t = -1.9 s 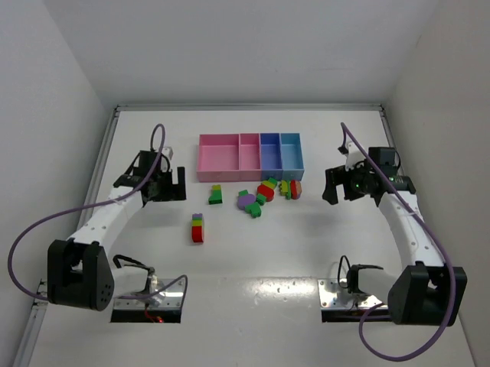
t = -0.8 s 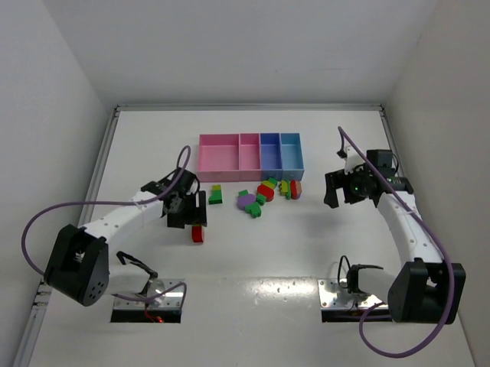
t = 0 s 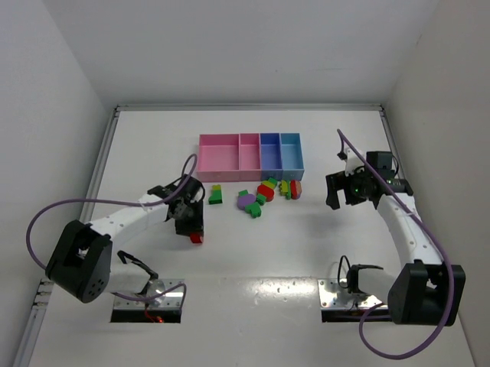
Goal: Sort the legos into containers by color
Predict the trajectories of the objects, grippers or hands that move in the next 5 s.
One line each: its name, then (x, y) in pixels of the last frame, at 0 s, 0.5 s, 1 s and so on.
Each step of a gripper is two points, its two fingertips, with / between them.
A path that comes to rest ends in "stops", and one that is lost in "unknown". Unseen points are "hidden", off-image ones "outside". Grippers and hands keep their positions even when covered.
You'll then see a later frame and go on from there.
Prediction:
purple rounded lego: hidden (228, 198) (242, 193) (252, 189) (254, 186) (257, 183) (262, 175) (267, 167) (271, 157) (277, 158) (280, 159)
flat green lego plate: hidden (227, 203) (241, 199) (251, 195) (253, 192) (255, 189) (260, 180) (264, 172) (269, 162) (275, 163) (278, 164)
lime lego brick: hidden (226, 207) (239, 204) (249, 200) (251, 197) (252, 197) (250, 200) (249, 203) (242, 199) (217, 201) hidden
red rectangular lego brick: (196, 233) (222, 214) (236, 211) (246, 207) (247, 204) (248, 204) (246, 207) (245, 210) (239, 207) (213, 208) (190, 208)
red curved lego: (196, 239) (218, 220) (233, 216) (243, 212) (244, 209) (245, 209) (243, 212) (242, 216) (236, 212) (210, 213) (188, 212)
robot's left gripper: (193, 235)/(203, 235) (216, 213)/(222, 216) (237, 208)/(238, 213) (242, 204)/(242, 208) (245, 199)/(246, 203) (245, 199)/(246, 203) (247, 197)/(247, 202) (246, 198)/(247, 203) (238, 205)/(240, 209) (207, 209)/(215, 212) (181, 206)/(190, 206)
robot's right gripper: (327, 201)/(351, 194) (311, 195)/(328, 186) (291, 181)/(294, 172) (272, 189)/(270, 179) (257, 183)/(255, 177) (255, 183)/(253, 177) (255, 184)/(254, 180) (256, 181)/(255, 178) (271, 154)/(271, 151) (275, 159)/(276, 157) (278, 157)/(279, 155)

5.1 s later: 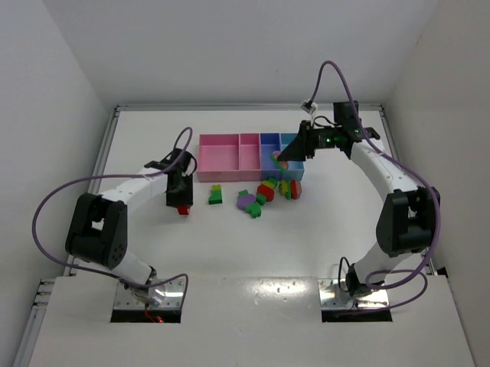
purple rounded lego: (281, 159) (275, 159) (267, 161) (249, 164) (247, 162) (247, 162) (252, 153) (267, 139) (273, 143) (275, 154) (272, 158)
flat green lego plate: (279, 164) (272, 164) (264, 164) (246, 168) (243, 165) (243, 168) (242, 175) (237, 180) (224, 162) (211, 150) (211, 149)
red rectangular lego brick: (184, 207) (189, 206) (194, 204) stops
robot's left gripper: (180, 207)/(189, 206) (186, 198)/(205, 200) (223, 179)/(228, 184) (236, 161)/(239, 166) (240, 163)/(241, 168) (241, 163)/(241, 167) (241, 164)/(242, 167) (237, 183)/(238, 185) (214, 156)/(221, 159) (200, 144)/(208, 146) (201, 149)/(209, 150)
robot's right gripper: (278, 157)/(280, 155) (278, 158)/(279, 155) (261, 158)/(261, 156) (246, 160)/(245, 159) (243, 157)/(242, 157) (240, 160)/(239, 159) (243, 158)/(242, 157) (268, 128)/(268, 128) (270, 138)/(274, 137) (271, 151)/(276, 150) (261, 149)/(279, 146)

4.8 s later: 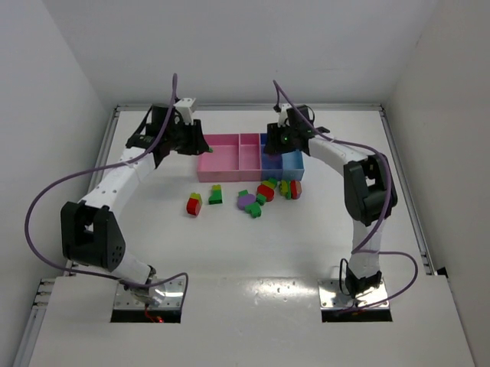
flat green lego plate: (209, 149) (213, 149) (217, 157) stops
lime lego brick: (196, 197) (196, 197) (196, 197) (196, 197) (196, 197) hidden hidden (213, 194) (229, 186) (235, 183) (236, 181)
red rectangular lego brick: (194, 204) (194, 204) (194, 204) (194, 204) (194, 204) (194, 204) (197, 205) (210, 201) (226, 194) (233, 190) (233, 190)
red curved lego: (192, 210) (192, 210) (192, 210) (192, 210) (192, 210) (192, 210) (195, 210) (208, 206) (224, 200) (231, 196) (231, 195)
robot's left gripper: (199, 146)/(208, 147) (204, 148)/(212, 148) (199, 147)/(218, 150) (176, 185)/(189, 189) (186, 203)/(200, 207) (184, 206)/(199, 210) (189, 211)/(198, 213) (203, 205)/(209, 208) (221, 204)/(223, 207) (226, 196)/(228, 199) (227, 195)/(229, 197)
robot's right gripper: (266, 150)/(276, 149) (261, 144)/(279, 141) (274, 137)/(292, 131) (274, 141)/(292, 135) (274, 143)/(292, 137) (277, 145)/(295, 139) (279, 145)/(297, 138) (268, 157)/(277, 149) (260, 169)/(257, 162) (247, 182)/(242, 176) (239, 186)/(235, 183)

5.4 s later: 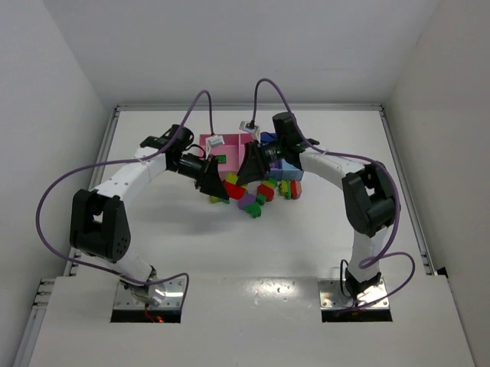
lime lego brick: (237, 180) (253, 154) (271, 136) (290, 131) (291, 145) (290, 160) (289, 164) stops
red rectangular lego brick: (234, 189) (228, 191) (217, 183) (197, 157) (196, 149) (204, 152) (224, 158) (229, 160) (235, 162) (237, 162) (238, 164)
red curved lego: (231, 194) (227, 197) (216, 190) (196, 163) (195, 155) (203, 158) (224, 165) (229, 166) (233, 168) stops
robot's left gripper: (229, 195)/(230, 197) (228, 208)/(229, 211) (204, 182)/(209, 186) (189, 168)/(197, 169) (189, 160)/(197, 161) (195, 161)/(203, 162) (221, 169)/(225, 172) (229, 175)/(232, 177) (232, 175)/(235, 177) stops
robot's right gripper: (236, 183)/(234, 182) (245, 159)/(244, 157) (279, 131)/(282, 130) (291, 133)/(297, 132) (288, 145)/(294, 144) (278, 145)/(293, 145) (249, 149)/(247, 144) (240, 155)/(235, 149) (238, 161)/(233, 157) (234, 167)/(232, 165) (234, 165)/(230, 161)

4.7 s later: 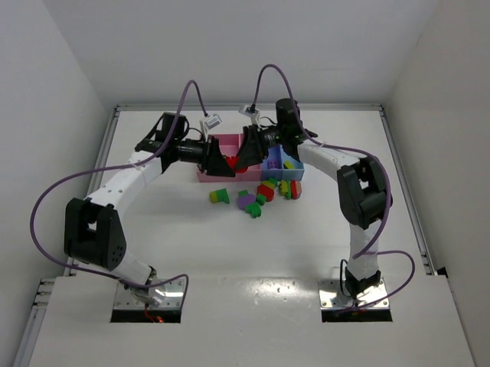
red rectangular lego brick: (237, 162) (239, 165) (239, 166) (240, 167) (240, 167) (238, 160) (245, 138) (239, 137) (239, 136) (237, 136) (247, 124)
red curved lego: (235, 168) (237, 171) (237, 172) (238, 173) (238, 173) (236, 166) (242, 144) (237, 144) (237, 143) (235, 143) (233, 157)
robot's left gripper: (233, 172)/(236, 174) (233, 175)/(236, 178) (234, 175)/(237, 178) (235, 176)/(238, 179) (235, 176)/(238, 179) (232, 174)/(236, 176) (224, 154)/(231, 154) (230, 150)/(234, 149) (230, 146)/(234, 146) (233, 144)/(234, 143) (231, 153)/(232, 153)
robot's right gripper: (234, 167)/(231, 165) (233, 164)/(230, 161) (235, 165)/(229, 161) (234, 165)/(230, 163) (234, 167)/(232, 166) (233, 164)/(231, 163) (239, 133)/(240, 135) (234, 132)/(234, 133) stops

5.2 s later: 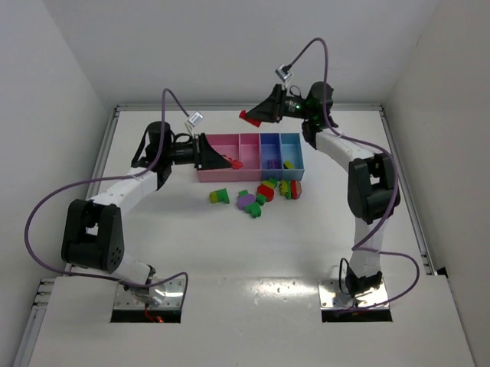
red rectangular lego brick: (250, 119) (259, 127) (258, 145) (254, 152) (249, 161) (247, 162) stops
red curved lego: (233, 163) (221, 160) (209, 145) (209, 145) (215, 146) (235, 144) (249, 145) (248, 155) stops
robot's left gripper: (229, 165)/(231, 164) (210, 151)/(217, 152) (200, 146)/(208, 146) (201, 146)/(209, 147) (203, 147)/(211, 147) (232, 141)/(239, 143) (243, 142)/(250, 143) (244, 139)/(257, 143) (212, 150)/(222, 166) (205, 195)/(209, 212) (212, 189)/(216, 205)
robot's right gripper: (245, 116)/(245, 116) (249, 137)/(254, 136) (253, 142)/(260, 141) (250, 146)/(257, 146) (241, 146)/(260, 145) (274, 102)/(301, 99) (301, 148)/(325, 142) (295, 151)/(317, 142) (282, 163)/(296, 151) stops

